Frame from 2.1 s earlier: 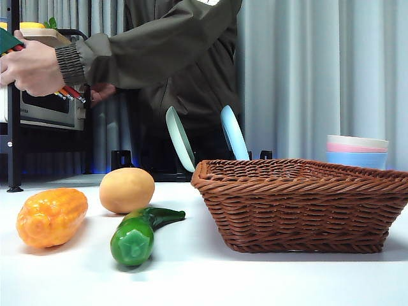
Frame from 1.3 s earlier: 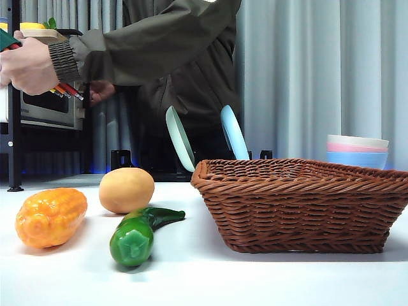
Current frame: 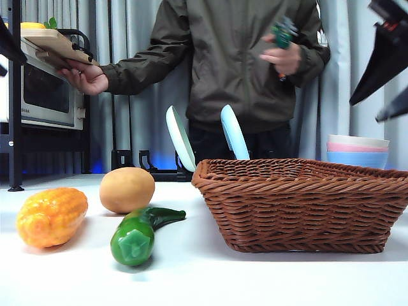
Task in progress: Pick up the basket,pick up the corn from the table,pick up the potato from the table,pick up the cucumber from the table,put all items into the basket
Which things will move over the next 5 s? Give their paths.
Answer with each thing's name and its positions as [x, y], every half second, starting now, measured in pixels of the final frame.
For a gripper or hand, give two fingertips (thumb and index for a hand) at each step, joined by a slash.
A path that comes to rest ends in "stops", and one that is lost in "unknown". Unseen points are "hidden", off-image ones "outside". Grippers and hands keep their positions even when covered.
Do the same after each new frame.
brown wicker basket: [302, 203] [304, 203] [315, 193] [325, 104] [331, 91] [323, 104] [260, 115] [257, 115] [257, 114] [262, 109] [268, 103]
tan potato: [127, 190] [127, 190] [127, 190] [127, 190] [126, 190] [121, 50] [197, 24] [246, 92] [259, 97] [263, 93] [269, 87]
white oven door with window: [48, 88] [63, 95] [73, 118] [71, 117] [61, 91] [50, 88] [49, 88] [73, 118] [66, 102] [66, 101] [73, 117]
colourful hex key set in green holder: [283, 46] [307, 59] [305, 60] [303, 61] hidden [297, 66] [300, 66] [301, 66] [302, 66] [296, 67] [287, 68]
left gripper: [5, 75]/[25, 63] [1, 88]/[41, 73] [29, 99]/[65, 76] [101, 149]/[145, 139] [110, 184]/[152, 189] [96, 44]/[147, 44] [170, 27]/[228, 13] [213, 93]/[283, 94] outside outside [27, 210]/[97, 206]
right gripper: [351, 104]/[377, 120] [331, 152]/[369, 170] [336, 176]/[346, 181] [348, 87]/[357, 93] [357, 70]/[365, 76] [347, 86]/[355, 91] [294, 98]/[302, 103] [293, 97]/[301, 101] [294, 96]/[302, 101] [298, 92]/[305, 96] [303, 86]/[310, 91]
hand on the left: [67, 61]/[58, 70] [101, 87]/[91, 87] [122, 114]/[114, 124] [121, 120]/[112, 135] [105, 78]/[92, 79] [114, 102]/[106, 112] [74, 62]/[64, 68] [123, 122]/[114, 135] [117, 96]/[104, 107] [123, 62]/[113, 66] [168, 49]/[163, 51]
hand on the right: [263, 39]/[260, 57] [291, 52]/[286, 68] [287, 56]/[283, 71] outside outside outside [284, 64]/[290, 73] [289, 60]/[291, 72] [288, 64]/[294, 74] [292, 65]/[294, 76] [296, 66]/[292, 77]

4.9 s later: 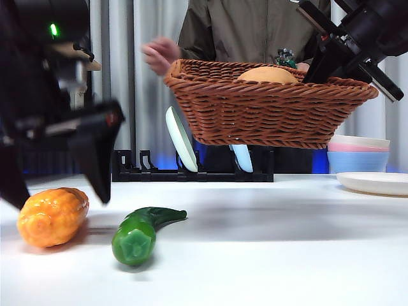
brown wicker basket: [268, 103] [268, 103] [266, 103] [246, 101] [248, 104] [254, 100] [273, 83] [278, 78] [282, 80] stops
tan potato: [268, 87] [269, 87] [267, 86] [251, 81] [254, 84] [278, 83] [293, 69] [298, 64] [302, 65] stops
orange-yellow corn: [52, 217] [32, 205] hidden [180, 17] [204, 69] [215, 84] [237, 72] [243, 67] [248, 69] stops
green cucumber: [142, 232] [142, 232] [142, 232] [142, 232] [142, 232] [142, 232] [142, 232] [142, 232] [142, 232] [103, 237] [65, 10]
white oven door with window: [73, 117] hidden [49, 88] stops
left gripper: [27, 210]/[106, 203] [29, 207]/[63, 219] outside [159, 17]/[212, 14] [182, 68]/[230, 68] outside outside [91, 189]/[166, 179] [105, 230]/[172, 229] [96, 233]/[128, 245] outside
right gripper: [303, 86]/[310, 91] [303, 86]/[310, 91] [301, 85]/[308, 90] [285, 83]/[292, 87] [287, 84]/[295, 88] [294, 79]/[302, 84] [312, 64]/[319, 68] [318, 59]/[325, 63] [322, 60]/[329, 64] stops
hand on the left: [148, 48]/[142, 48] [247, 51]/[242, 63] [247, 62]/[252, 71] outside outside [274, 65]/[273, 75] outside outside outside outside outside
hand on the right: [296, 66]/[293, 77] [293, 65]/[288, 76] [270, 62]/[271, 74] [263, 62]/[263, 74] outside outside [302, 52]/[303, 65] outside outside outside outside

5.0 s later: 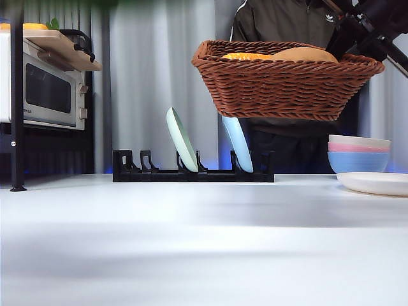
brown wicker basket: [283, 80] [268, 77] [247, 75] [242, 77] [244, 93] [244, 142] [236, 195] stops
tan potato: [303, 65] [289, 61] [271, 57] [267, 57] [267, 72] [264, 123] [255, 178] stops
orange-yellow corn: [249, 69] [232, 64] [214, 59] hidden hidden [207, 129] [199, 185] stops
green cucumber: [64, 0] hidden hidden [207, 32] hidden hidden hidden hidden hidden hidden hidden
colourful hex key set in green holder: hidden hidden hidden hidden hidden hidden [307, 87] [308, 85] [310, 84] [312, 78] [333, 77]
left gripper: outside outside outside [188, 36]/[211, 41] [180, 42]/[212, 43] outside outside outside outside [0, 33]/[32, 21] [0, 46]/[3, 33]
right gripper: [323, 60]/[330, 64] [309, 57]/[316, 62] [290, 55]/[297, 59] [286, 55]/[293, 60] [285, 70]/[292, 75] [282, 118]/[294, 123] [272, 171]/[299, 176] [289, 40]/[330, 64] [340, 21]/[405, 38] [348, 35]/[407, 53] [362, 48]/[407, 67]
hand on the left: outside outside outside outside outside [311, 78]/[307, 88] [315, 78]/[311, 88] [316, 81]/[312, 91] [321, 80]/[317, 91] [324, 75]/[319, 86] [346, 74]/[340, 84]
hand on the right: outside outside [339, 67]/[336, 75] [338, 68]/[335, 76] [338, 67]/[336, 76] [339, 67]/[337, 75] outside [337, 67]/[335, 75] [397, 66]/[407, 76] [384, 96]/[386, 104] [381, 126]/[383, 139]

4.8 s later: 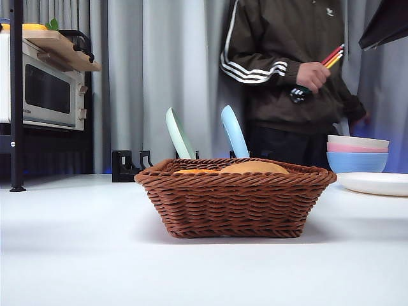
colourful hex key set in green holder: [317, 74] [359, 82] hidden hidden hidden hidden hidden hidden hidden hidden hidden
left gripper: [0, 41]/[1, 28] [0, 54]/[6, 42] outside outside outside outside outside outside outside outside outside
right gripper: [361, 48]/[407, 67] [363, 48]/[407, 67] [362, 48]/[407, 67] [361, 48]/[407, 67] [361, 48]/[407, 67] [361, 48]/[407, 67] [361, 48]/[407, 67] [390, 18]/[407, 37] outside outside outside
hand on the left: [330, 72]/[324, 82] [373, 78]/[366, 88] outside outside outside outside outside outside outside outside outside
hand on the right: [368, 115]/[367, 124] [403, 143]/[407, 163] outside outside outside outside outside outside outside outside outside

